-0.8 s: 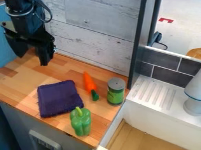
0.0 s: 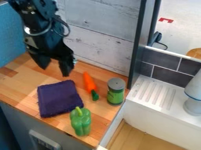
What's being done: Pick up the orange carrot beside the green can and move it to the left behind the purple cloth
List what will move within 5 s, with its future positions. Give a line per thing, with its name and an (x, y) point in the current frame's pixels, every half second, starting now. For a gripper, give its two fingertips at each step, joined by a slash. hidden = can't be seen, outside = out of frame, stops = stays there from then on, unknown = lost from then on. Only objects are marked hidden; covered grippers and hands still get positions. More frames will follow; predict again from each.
orange toy carrot: (91, 86) (91, 86) (91, 86) (91, 86) (91, 86) (91, 86) (89, 86) (86, 84) (76, 79) (58, 69) (47, 67)
black robot gripper: (44, 69)/(66, 76) (64, 81)/(84, 89) (78, 83)/(98, 91) (75, 79)/(95, 87) (77, 80)/(96, 85) (78, 82)/(97, 86) (79, 87)/(96, 90) (79, 86)/(93, 89) (69, 81)/(82, 83) (53, 70)/(64, 73) (41, 69)/(51, 72)

